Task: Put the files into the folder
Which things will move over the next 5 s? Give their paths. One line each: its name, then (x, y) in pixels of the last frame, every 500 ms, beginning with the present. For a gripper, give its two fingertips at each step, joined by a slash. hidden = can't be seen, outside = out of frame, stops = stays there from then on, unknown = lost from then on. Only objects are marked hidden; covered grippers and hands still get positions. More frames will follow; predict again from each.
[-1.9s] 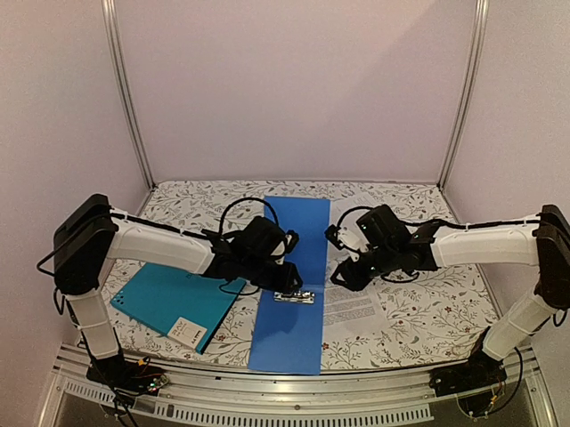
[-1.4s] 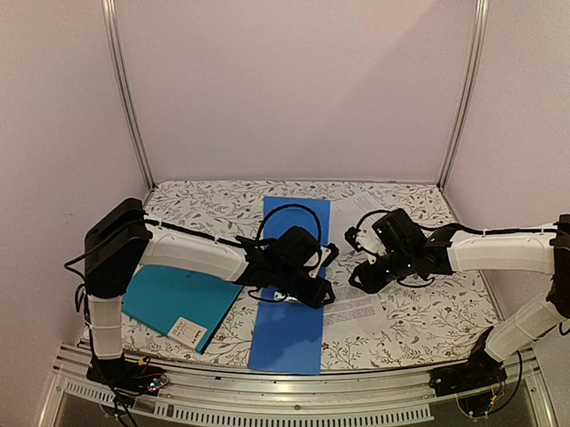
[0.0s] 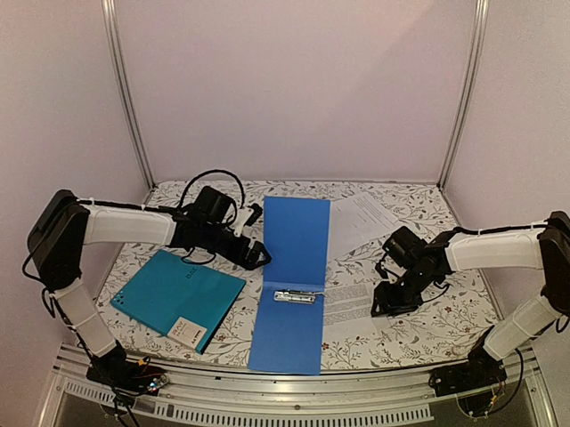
blue clip folder: (291, 286) (292, 286) (298, 281) (291, 266) (288, 261) (287, 261) stops
printed paper sheet: (341, 313) (341, 313) (342, 309) (331, 291) (323, 287) (322, 289) (322, 292) (328, 293) (330, 295) (331, 295) (336, 295)
robot's left gripper: (247, 248)/(270, 260) (271, 238)/(277, 243) (280, 235)/(280, 235) (264, 216)/(264, 216) (264, 218)/(264, 218) stops
robot's right gripper: (373, 314)/(389, 313) (374, 315)/(389, 314) (374, 315)/(388, 314) (374, 307)/(389, 306) (348, 269)/(364, 266) (348, 277)/(361, 273) (349, 281)/(358, 277) (353, 282)/(356, 281) (363, 285)/(368, 283) (357, 290)/(365, 286) (360, 287)/(360, 287)

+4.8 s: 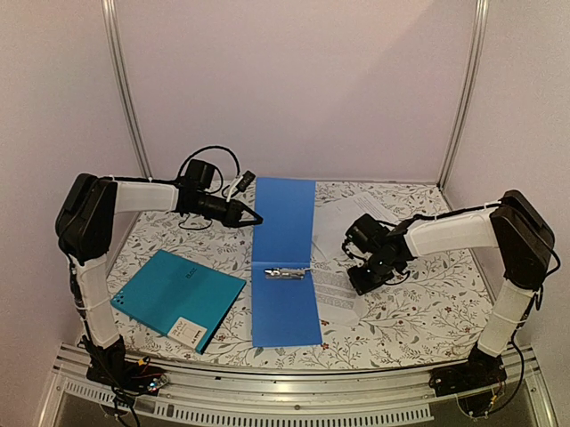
printed paper sheet: (331, 295) (345, 294) (363, 268) (374, 255) (366, 253) (350, 272) (338, 294) (332, 292) (327, 291) stops
robot's left gripper: (262, 221)/(262, 221) (262, 223)/(262, 223) (259, 239)/(259, 239) (260, 225)/(260, 225) (261, 230)/(261, 230) (265, 245)/(265, 245) (256, 239)/(256, 239) (259, 240)/(259, 240) stops
robot's right gripper: (358, 288)/(359, 287) (375, 275)/(375, 275) (392, 249)/(392, 249) (399, 240)/(399, 240) (384, 235)/(384, 235) (369, 246)/(369, 246) (373, 281)/(373, 281) (369, 285)/(369, 285) (364, 286)/(364, 286) stops

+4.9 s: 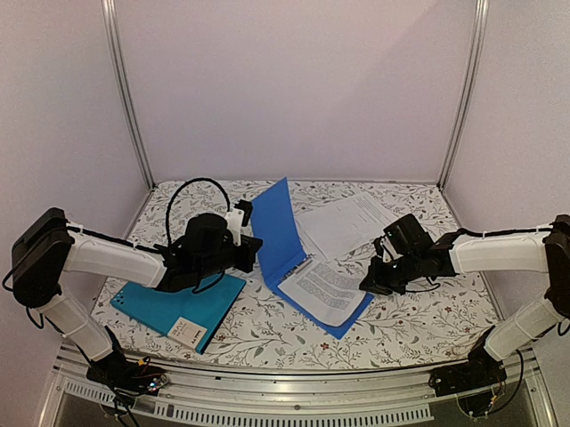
robot's left gripper: (262, 242)/(262, 242) (262, 243)/(262, 243) (262, 243)/(262, 243) (263, 242)/(263, 242) (262, 242)/(262, 242) (262, 242)/(262, 242) (263, 242)/(263, 242) (263, 242)/(263, 242) (263, 242)/(264, 243) (260, 239)/(270, 243) (245, 228)/(271, 238)
robot's right gripper: (360, 287)/(361, 288) (357, 286)/(364, 289) (354, 286)/(369, 290) (354, 288)/(372, 291) (348, 291)/(364, 293) (345, 299)/(360, 300) (331, 299)/(345, 300) (326, 298)/(341, 299) (325, 298)/(341, 298) (325, 293)/(341, 294) (323, 279)/(339, 280)

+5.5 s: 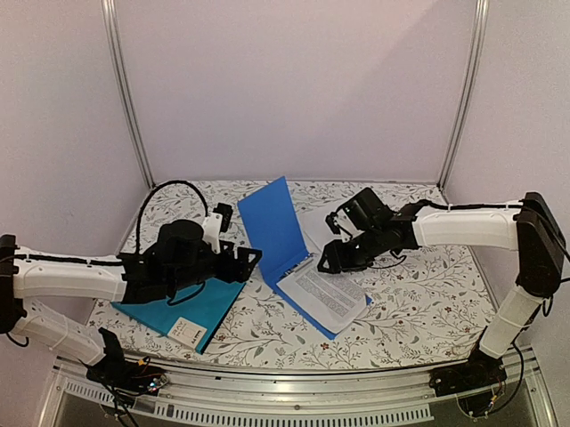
robot's left gripper: (234, 246)/(261, 253) (263, 248)/(287, 258) (287, 231)/(310, 242) (293, 229)/(311, 236) (305, 238)/(317, 243) (310, 245)/(318, 250) (311, 249)/(317, 253) (312, 251)/(316, 254) (312, 252)/(315, 253) stops
robot's right gripper: (319, 268)/(334, 267) (319, 285)/(332, 285) (319, 290)/(331, 290) stops

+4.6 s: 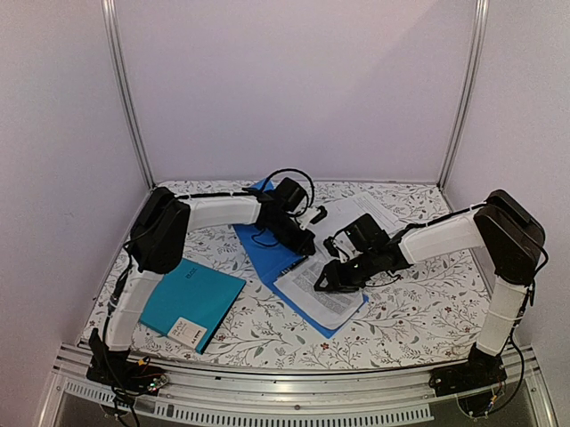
robot's left gripper: (312, 252)/(314, 252) (311, 251)/(312, 252) (309, 251)/(310, 252) (308, 254)/(310, 255) (309, 252)/(312, 253) (307, 253)/(310, 255) (296, 263)/(300, 267) (289, 254)/(299, 262) (274, 244)/(287, 249) (271, 259)/(282, 262) (273, 262)/(280, 264)

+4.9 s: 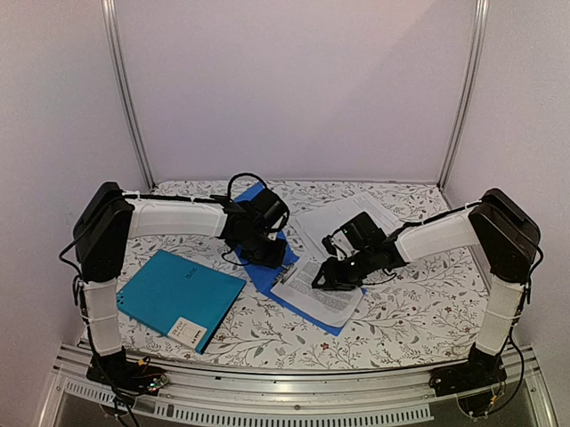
robot's left gripper: (273, 262)/(281, 264) (272, 262)/(281, 263) (275, 257)/(281, 258) (275, 257)/(280, 258) (275, 260)/(278, 261) (273, 270)/(274, 271) (275, 277)/(275, 277) (276, 280)/(276, 280) (278, 279)/(278, 279) (282, 278)/(282, 278) (291, 280)/(291, 280)

